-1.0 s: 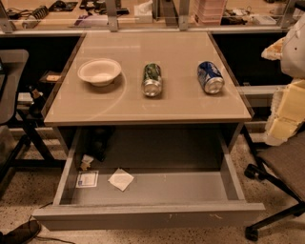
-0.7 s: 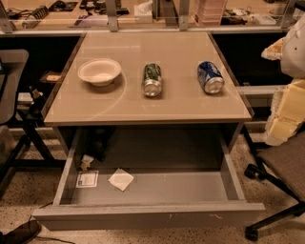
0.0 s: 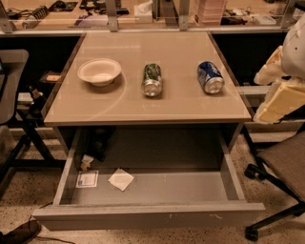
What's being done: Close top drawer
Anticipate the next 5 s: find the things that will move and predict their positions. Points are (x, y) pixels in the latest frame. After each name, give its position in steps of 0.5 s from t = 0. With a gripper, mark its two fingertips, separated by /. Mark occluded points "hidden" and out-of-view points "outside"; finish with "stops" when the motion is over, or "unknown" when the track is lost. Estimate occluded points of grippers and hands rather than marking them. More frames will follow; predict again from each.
yellow-fingered robot gripper: (255, 81)/(255, 120) (255, 91)/(255, 106) (260, 99)/(259, 105) (268, 114)/(267, 120) (276, 147)/(275, 153) (280, 170)/(280, 176) (274, 183)/(274, 189) (265, 205)/(265, 212) (249, 235)/(250, 242) (243, 234)/(243, 242) (225, 232)/(224, 239)

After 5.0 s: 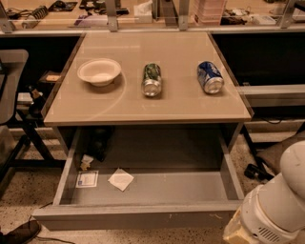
gray top drawer: (150, 174) (150, 174) (149, 170) (149, 163) (149, 160) (149, 155) (149, 150) (148, 144) (148, 142) (148, 136) (148, 132)
yellow-fingered robot gripper: (225, 232)/(224, 239) (215, 227)/(213, 233) (207, 218)/(205, 224) (200, 208)/(198, 213) (198, 203)/(196, 209) (196, 195)/(194, 200) (193, 188)/(191, 193) (190, 182)/(188, 187) (187, 170)/(185, 173) (186, 162)/(184, 165) (185, 156)/(183, 159)

